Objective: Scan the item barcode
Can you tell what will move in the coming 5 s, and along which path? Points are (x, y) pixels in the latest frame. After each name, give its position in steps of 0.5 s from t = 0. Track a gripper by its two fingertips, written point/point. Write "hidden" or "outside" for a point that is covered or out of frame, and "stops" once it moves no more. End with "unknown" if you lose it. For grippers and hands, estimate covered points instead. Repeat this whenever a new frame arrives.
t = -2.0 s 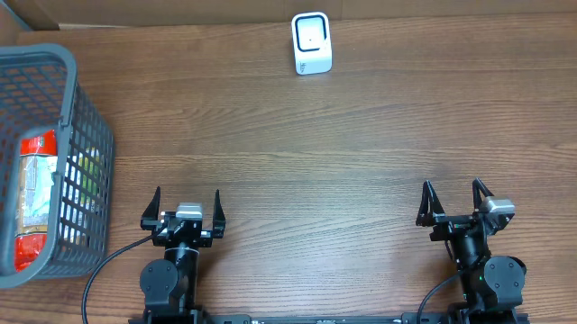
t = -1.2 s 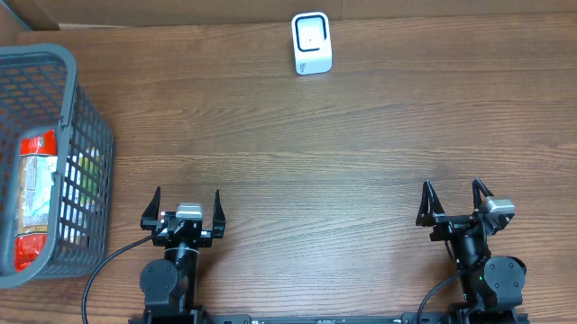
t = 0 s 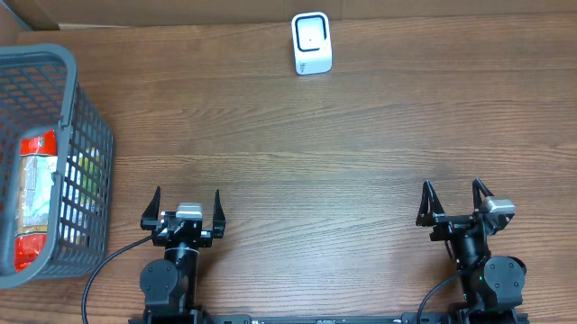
left gripper: (159, 186)/(217, 190) (159, 186)/(217, 190) (159, 186)/(217, 190) (159, 186)/(217, 190) (159, 186)/(217, 190) (159, 186)/(218, 190) (160, 186)/(219, 189) (166, 182)/(219, 187) (188, 158)/(215, 180) (209, 135)/(210, 172) (212, 93)/(201, 131)
right gripper: (426, 181)/(476, 178) (426, 181)/(476, 178) (426, 181)/(476, 178) (426, 181)/(476, 178) (426, 181)/(476, 178) (426, 181)/(475, 178) (425, 181)/(474, 178) (424, 178)/(474, 174) (428, 166)/(482, 160) (431, 153)/(489, 146) (420, 133)/(434, 133)

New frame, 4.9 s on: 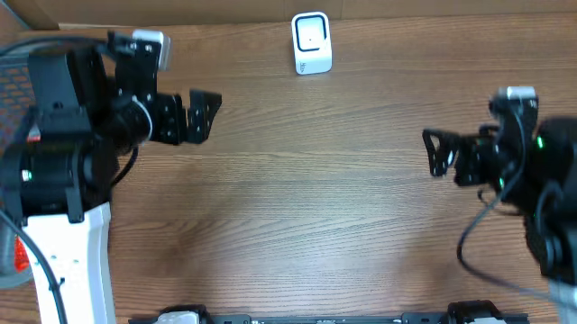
white tube with gold cap: hidden hidden (72, 200) (72, 200) (72, 200) (72, 200) (71, 198) (29, 147) (44, 91) (197, 91) (303, 149)
small teal packet: hidden hidden (45, 184) (45, 184) (45, 184) (44, 185) (43, 190) (53, 194) (58, 195) stops
left gripper: (221, 95)/(207, 135) (178, 81)/(175, 115) outside (45, 167)/(47, 193) (54, 181)/(58, 203) (54, 188)/(69, 201) (54, 190)/(67, 197) (20, 145)/(35, 145) (43, 104)/(63, 101) (193, 106)/(208, 109) (295, 148)/(308, 147)
right gripper: (425, 132)/(442, 135) (399, 134)/(401, 127) stops

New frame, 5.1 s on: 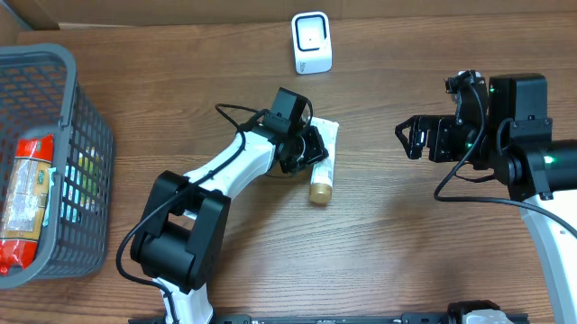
small teal packet: (58, 195) (58, 195) hidden (58, 195) (58, 195) (59, 195) (59, 193) (58, 192) (33, 133) (136, 107) (258, 145)
left gripper: (316, 157)/(328, 155) (255, 95)/(265, 111) (153, 40)/(165, 74) (24, 114)/(23, 135) (47, 141)/(54, 158) (48, 162)/(65, 175) (52, 173)/(65, 178) (52, 173)/(64, 177) (31, 122)/(43, 121) (135, 96)/(148, 93) (257, 131)/(269, 129)

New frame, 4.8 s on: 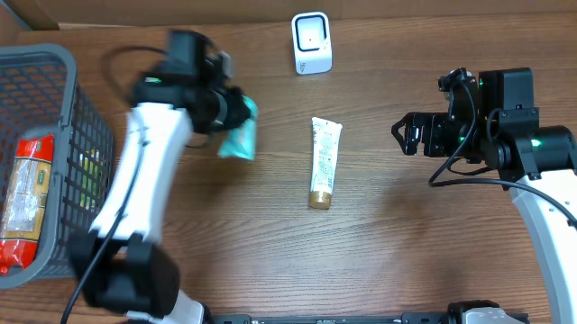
small teal packet: (240, 129) (286, 170) stops
spaghetti pack with red ends: (27, 203) (27, 203) (27, 203) (27, 203) (27, 203) (27, 203) (27, 203) (30, 203) (34, 197) (48, 170) (46, 109)
left gripper: (238, 113)/(251, 112) (285, 157)/(297, 155) (244, 47)/(251, 81) (133, 84)/(142, 110) (22, 121)/(32, 140) (27, 162)/(54, 160) (23, 176)/(54, 173) (24, 180)/(51, 177) (27, 179)/(50, 175) (36, 154)/(55, 148) (40, 111)/(62, 103)

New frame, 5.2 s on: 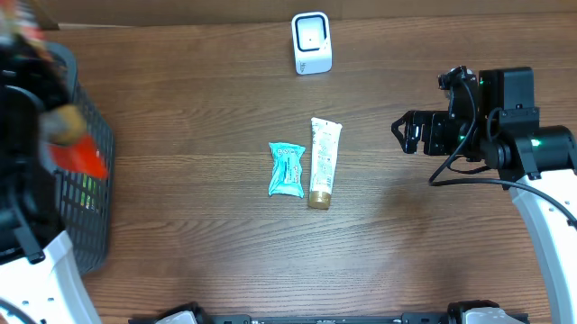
spaghetti pack with red ends: (43, 81) (188, 142) (252, 167) (257, 168) stops
green and yellow pouch: (87, 179) (87, 179) (87, 179) (87, 179) (87, 180) (86, 181) (85, 183) (72, 191) (74, 189) stops
left gripper: (41, 92)/(65, 83) (183, 125)/(198, 121) (246, 106)/(256, 117) (152, 75)/(161, 98) (11, 113)/(20, 128) (33, 143)/(42, 163) (56, 173)/(65, 198) (56, 176)/(61, 200) (62, 157)/(67, 183) (65, 167)/(74, 176) (63, 166)/(72, 173)

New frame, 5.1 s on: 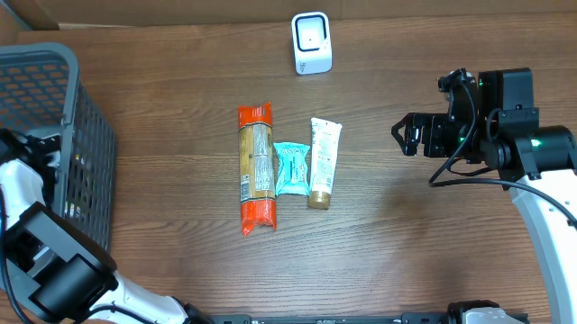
green and yellow pouch: (71, 184) (1, 119) (115, 110) (236, 105) (344, 130) (371, 161) (369, 167) stops
left gripper: (63, 166)/(72, 173) outside outside (234, 97)/(246, 95) (340, 131)/(352, 130) (377, 152)/(385, 163) (353, 132)/(353, 162) (251, 114)/(256, 145) (234, 112)/(237, 147) stops
right gripper: (392, 133)/(394, 126) (392, 133)/(394, 126) (392, 133)/(394, 125) (392, 132)/(394, 125) (392, 132)/(394, 125) (392, 132)/(394, 125) (386, 137)/(388, 126) (366, 150)/(370, 128) (359, 169)/(362, 144) (360, 171)/(367, 134) (361, 172)/(371, 123)

